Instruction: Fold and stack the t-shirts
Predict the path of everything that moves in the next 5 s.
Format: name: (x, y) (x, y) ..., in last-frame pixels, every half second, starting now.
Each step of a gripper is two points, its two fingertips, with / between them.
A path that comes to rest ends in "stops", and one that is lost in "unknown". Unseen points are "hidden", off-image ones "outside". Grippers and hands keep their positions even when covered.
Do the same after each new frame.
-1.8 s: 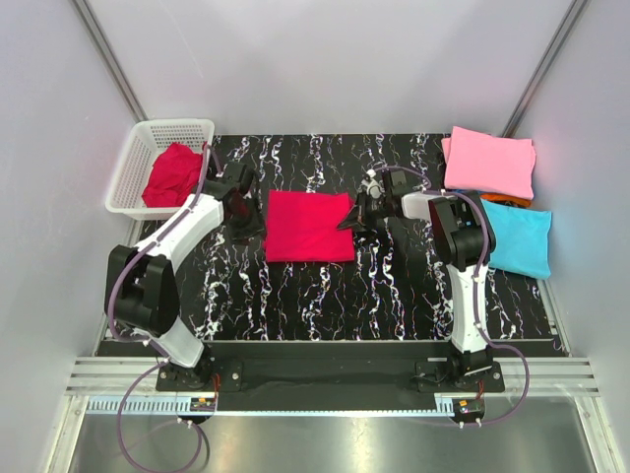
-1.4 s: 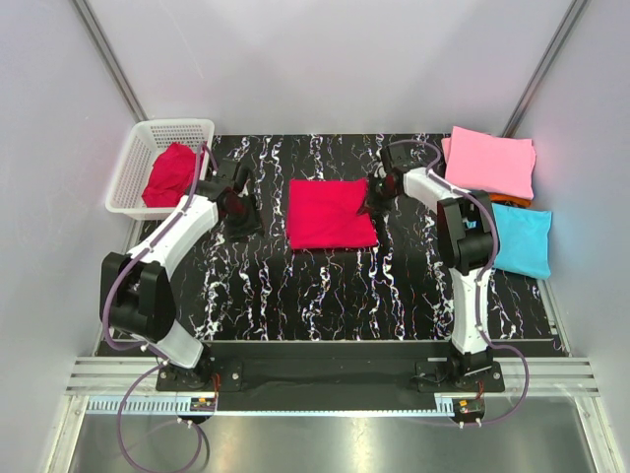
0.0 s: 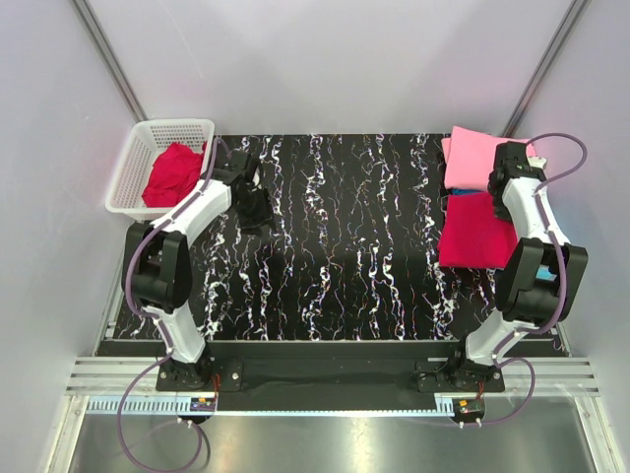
folded red t-shirt: (482, 231) (499, 236) (510, 237) stops
crumpled red t-shirt: (173, 176) (173, 176) (173, 176) (173, 176) (173, 176) (173, 176) (173, 176) (175, 177) (177, 176) (265, 161) (342, 251)
robot's left gripper: (263, 234)/(276, 230) (265, 233)/(277, 228) (267, 230)/(279, 226) (267, 229)/(280, 225) (268, 209)/(283, 204) (208, 169)/(236, 153) (164, 174)/(185, 154) (177, 186)/(190, 173) (186, 163)/(186, 163) (292, 95)/(292, 95) (254, 166)/(283, 165)
robot's right gripper: (520, 226)/(520, 226) (539, 235)/(539, 235) (552, 223)/(552, 223) (533, 221)/(558, 230) (494, 177)/(526, 190) (398, 207)/(427, 216) (378, 209)/(405, 218) (373, 207)/(400, 217) (371, 208)/(398, 217) (391, 200)/(420, 213) (406, 198)/(435, 214)

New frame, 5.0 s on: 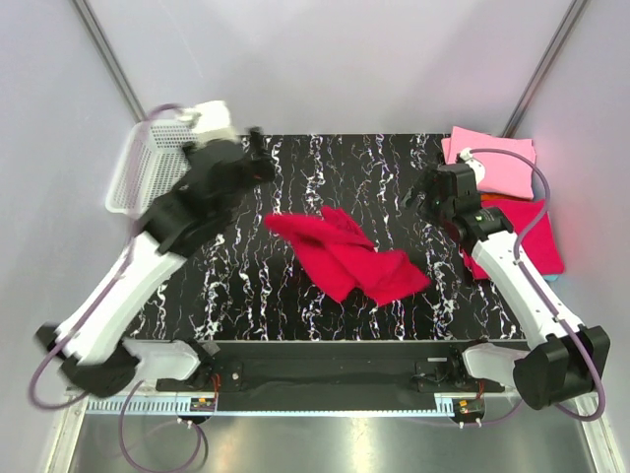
crumpled red t-shirt: (348, 257) (348, 262) (348, 262) (348, 262) (348, 262) (348, 262) (347, 259) (338, 240) (318, 230) (304, 216) (281, 233)
robot's left gripper: (225, 162)/(266, 153) (252, 176)/(288, 166) (285, 227)/(316, 221) (277, 240)/(296, 235) (271, 233)/(287, 228) (274, 235)/(286, 232) (279, 231)/(279, 231) (260, 138)/(260, 138) (244, 139)/(244, 139) (282, 107)/(282, 107) (213, 102)/(213, 102)
robot's right gripper: (405, 199)/(433, 215) (385, 222)/(413, 234) (380, 238)/(407, 249) (377, 241)/(405, 252) (376, 241)/(404, 252) (376, 241)/(404, 252) (378, 241)/(406, 252) (378, 236)/(407, 245) (352, 233)/(377, 239) (346, 225)/(373, 229) (356, 208)/(386, 213)

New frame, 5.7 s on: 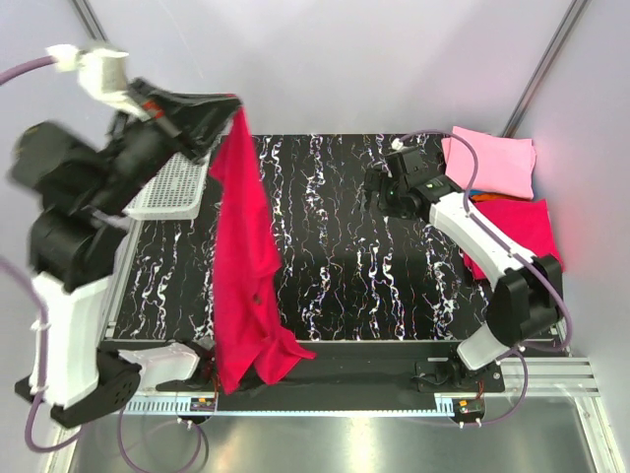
crumpled red t-shirt: (247, 264) (267, 271) (275, 282) (283, 293) (283, 295) (283, 295) (285, 294) (291, 293) stops
robot's left gripper: (243, 94)/(243, 94) (363, 194)/(363, 194) (386, 200)/(386, 200) (309, 157)/(346, 157) (285, 183)/(320, 178) (267, 190)/(301, 183) (256, 191)/(290, 182) (277, 198)/(308, 190) (290, 188)/(320, 181) (295, 195)/(326, 190) (290, 193)/(322, 189)
robot's right gripper: (362, 208)/(393, 213) (401, 185)/(436, 194) (407, 193)/(443, 201) (397, 198)/(432, 205) (352, 239)/(380, 241) (330, 221)/(354, 221) (344, 226)/(344, 226) (364, 250)/(364, 250) (381, 262)/(390, 265) (390, 280)/(400, 283) (393, 274)/(403, 278)

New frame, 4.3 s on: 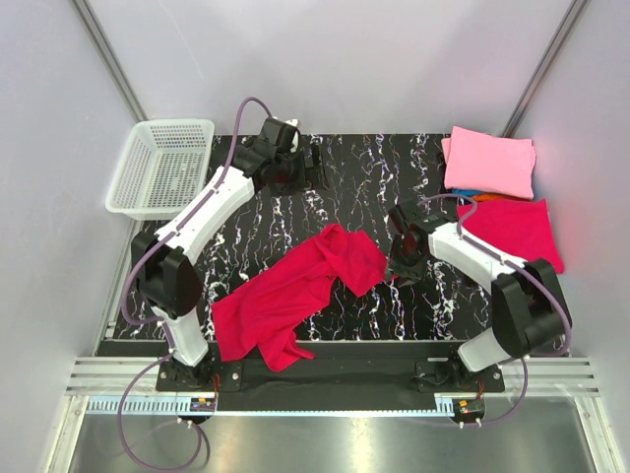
crumpled red t-shirt: (294, 293) (294, 293) (294, 293) (294, 293) (294, 293) (294, 293) (297, 289) (330, 274) (380, 253) (377, 240) (377, 241)
robot's left gripper: (296, 192)/(327, 186) (292, 195)/(323, 191) (286, 189)/(317, 186) (282, 191)/(313, 187) (282, 191)/(313, 187) (280, 190)/(312, 186) (277, 189)/(309, 185) (274, 194)/(305, 189) (280, 198)/(310, 192) (306, 214)/(333, 203) (354, 221)/(363, 195)
robot's right gripper: (388, 280)/(398, 284) (392, 278)/(402, 282) (391, 267)/(400, 271) (394, 271)/(403, 275) (392, 271)/(403, 276) (388, 272)/(397, 276) (397, 271)/(397, 271) (451, 163)/(451, 163) (437, 145)/(437, 145) (432, 107)/(432, 107) (426, 132)/(426, 132)

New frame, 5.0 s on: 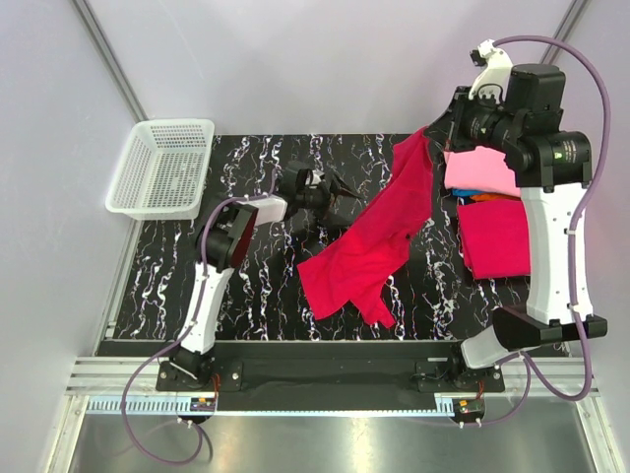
crumpled red t-shirt: (377, 240) (377, 245) (375, 252) (381, 244) (388, 243) (393, 246) (394, 250) (398, 251) (398, 254) stops
robot's left gripper: (353, 222)/(362, 197) (369, 215)/(380, 194) (384, 213)/(384, 213) (362, 197)/(363, 197) (357, 225)/(370, 218) (366, 226)/(379, 218) (384, 228)/(390, 225) (370, 216)/(370, 216) (334, 223)/(341, 220) (306, 250)/(315, 248) (311, 248)/(327, 245)
robot's right gripper: (426, 131)/(426, 131) (431, 139)/(431, 139) (437, 140)/(437, 140) (459, 139)/(459, 139) (460, 142)/(460, 142) (437, 153)/(437, 153) (444, 155)/(444, 155) (462, 142)/(462, 142) (461, 149)/(461, 149) (456, 149)/(456, 149) (454, 151)/(454, 151)

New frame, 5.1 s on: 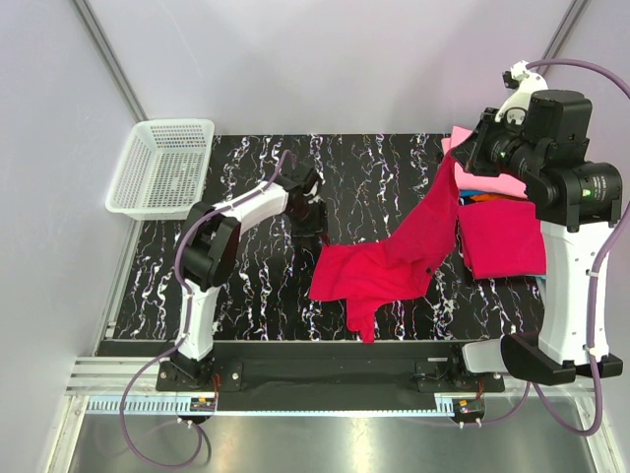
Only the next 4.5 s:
crumpled red t-shirt: (396, 257) (396, 257) (396, 257) (396, 257) (396, 257) (396, 257) (396, 257) (396, 257) (387, 249) (325, 192)
robot's left gripper: (313, 248)/(329, 245) (321, 251)/(331, 249) (330, 251)/(330, 251) (315, 224)/(315, 224) (300, 192)/(310, 188) (302, 238)/(321, 233) (319, 251)/(335, 247) (336, 255)/(337, 255) (331, 253)/(331, 253) (263, 142)/(263, 142)

